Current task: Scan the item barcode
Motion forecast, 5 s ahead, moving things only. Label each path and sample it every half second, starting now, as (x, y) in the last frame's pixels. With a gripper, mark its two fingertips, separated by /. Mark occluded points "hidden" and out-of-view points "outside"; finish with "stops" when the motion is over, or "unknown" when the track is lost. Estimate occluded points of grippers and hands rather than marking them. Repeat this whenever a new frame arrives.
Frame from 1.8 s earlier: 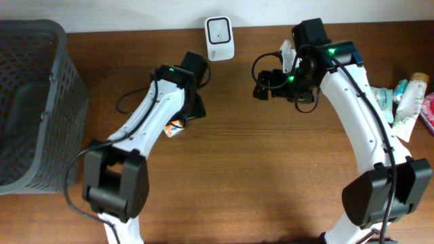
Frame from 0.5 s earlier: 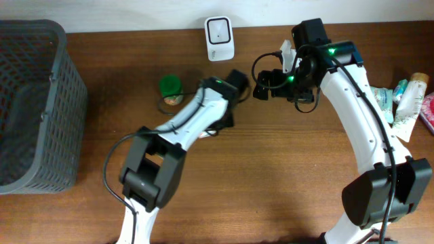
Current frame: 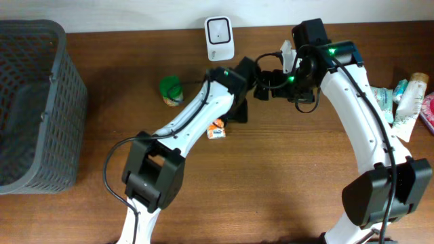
small orange packet: (215, 126) (215, 126) (215, 126) (215, 126) (219, 119) (228, 103) (236, 86) (241, 72) (241, 64) (236, 69) (240, 69)
robot's left gripper: (212, 117)/(236, 118) (165, 102)/(190, 98) (134, 95)/(168, 86) stops
robot's right gripper: (254, 94)/(284, 96) (254, 93)/(284, 96) (253, 93)/(283, 95) (216, 107)/(236, 105) (214, 123)/(226, 123) (218, 131)/(218, 131) (235, 96)/(235, 96) (251, 66)/(251, 66) (246, 64)/(246, 64) (237, 72)/(237, 72) (244, 68)/(244, 68)

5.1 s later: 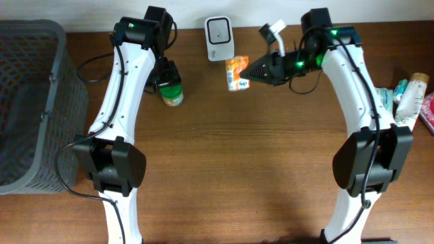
small orange packet: (237, 73) hidden hidden hidden hidden hidden hidden (403, 99) hidden hidden hidden
robot's left gripper: (134, 94)/(167, 85) (134, 94)/(167, 85) (134, 93)/(167, 85) (134, 93)/(167, 85) (134, 93)/(167, 85) (134, 93)/(167, 85) (134, 93)/(167, 85) (134, 93)/(167, 85) (134, 93)/(167, 85) (145, 87)/(178, 77) (153, 79)/(184, 78)
robot's right gripper: (241, 74)/(241, 74) (260, 73)/(260, 73) (239, 15)/(240, 15) (222, 33)/(222, 33) (229, 31)/(229, 31) (314, 29)/(314, 29) (404, 84)/(413, 86) (375, 61)/(405, 68) (318, 53)/(351, 54) stops

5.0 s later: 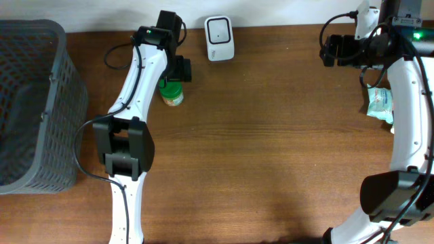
jar with green lid: (172, 93) (185, 97) (198, 102) (205, 104) (205, 104) (205, 104) (205, 104) (205, 104) (205, 105) (204, 108) (211, 107)
robot's left gripper: (153, 79)/(184, 78) (163, 90)/(187, 92) (195, 105)/(214, 104) (188, 93)/(217, 86) (200, 81)/(216, 100) (202, 88)/(216, 112) (198, 99)/(213, 114) (195, 104)/(223, 96) (189, 95)/(217, 102) (192, 103)/(219, 112) (202, 110)/(222, 112)

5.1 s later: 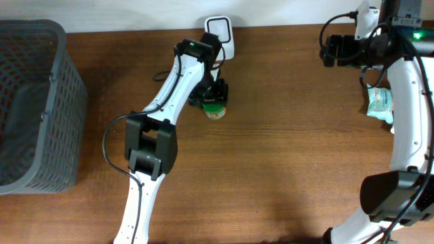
jar with green lid: (214, 106) (212, 96) (212, 96) (212, 96) (212, 96) (212, 96) (212, 97) (212, 98) (215, 99) (218, 101) (226, 97)
robot's left gripper: (205, 106)/(226, 105) (197, 84)/(228, 77) (139, 51)/(173, 42) (114, 53)/(148, 44) stops
robot's right gripper: (317, 53)/(351, 54) (317, 53)/(351, 54) (317, 53)/(351, 54) (316, 52)/(349, 54) (273, 49)/(297, 62) (208, 77)/(236, 90) (202, 74)/(231, 80) (198, 92)/(226, 92) (217, 114)/(238, 112) (209, 95)/(236, 87) (213, 101)/(233, 95)

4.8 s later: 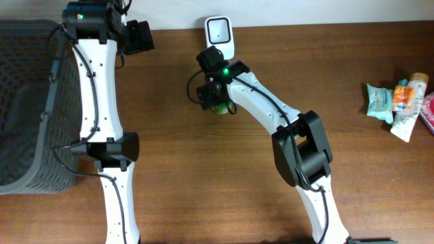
jar with green lid: (220, 102) (234, 90) (242, 77) (222, 57) (222, 55) (221, 54) (220, 44) (220, 9) (221, 13) (287, 29) (357, 55)
robot's right gripper: (207, 101)/(233, 94) (219, 107)/(236, 103) (238, 67)/(246, 82) (214, 45)/(218, 63) (214, 44)/(218, 64) (214, 45)/(218, 63) (216, 47)/(229, 54) (210, 4)/(225, 3) (213, 11)/(228, 11) (267, 4)/(282, 8) (369, 58)/(383, 66)

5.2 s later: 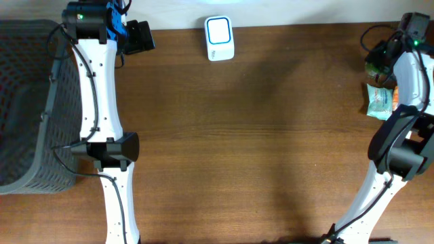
jar with green lid: (376, 66) (381, 71) (384, 72) stops
robot's right gripper: (372, 56)/(386, 65) (373, 65)/(399, 81) (401, 40)/outside (339, 127)/(375, 145) (327, 127)/(361, 144) (330, 125)/(365, 138) (310, 148)/(347, 145) (306, 146)/(342, 142) (303, 144)/(339, 138) (303, 147)/(338, 142) (304, 146)/(340, 143)

